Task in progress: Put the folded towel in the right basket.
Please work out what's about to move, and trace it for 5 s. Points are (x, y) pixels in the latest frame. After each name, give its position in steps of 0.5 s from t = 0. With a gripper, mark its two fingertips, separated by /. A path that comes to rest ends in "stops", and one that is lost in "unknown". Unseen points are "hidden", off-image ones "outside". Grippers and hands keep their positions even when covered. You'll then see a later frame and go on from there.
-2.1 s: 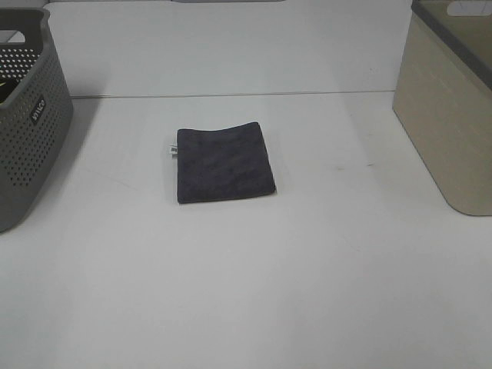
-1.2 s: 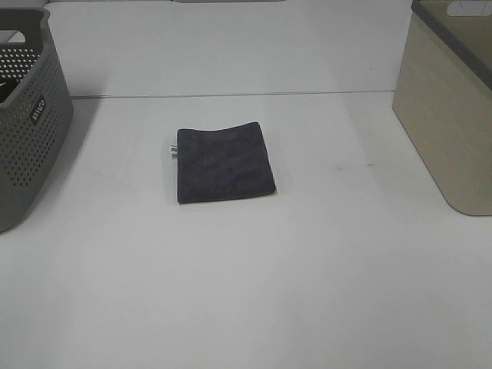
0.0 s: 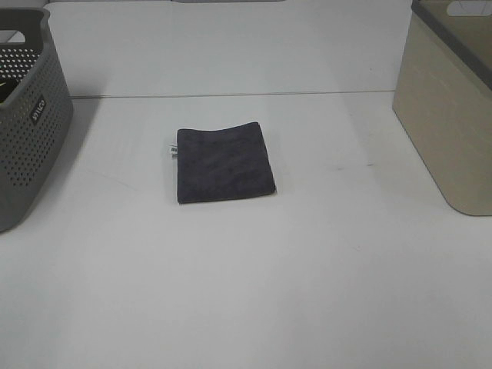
black robot gripper: outside outside outside outside outside outside (337, 48)/(392, 36) (283, 115)/(329, 119) (257, 138)/(297, 148) (252, 149)/(282, 152) (247, 159)/(268, 155)

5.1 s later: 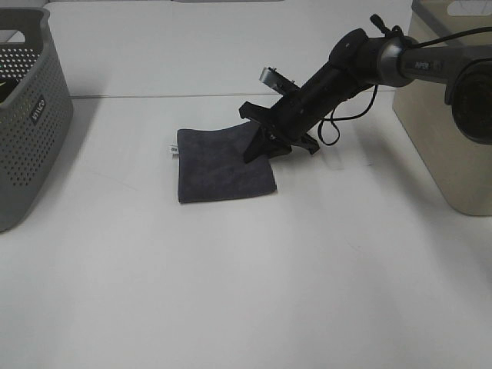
dark grey folded towel: (225, 163) (283, 113) (387, 18) (448, 13) (484, 9) hidden hidden hidden hidden hidden hidden
black robot gripper: (247, 161)/(266, 155) (258, 127)/(277, 120) outside outside outside outside outside outside outside outside outside

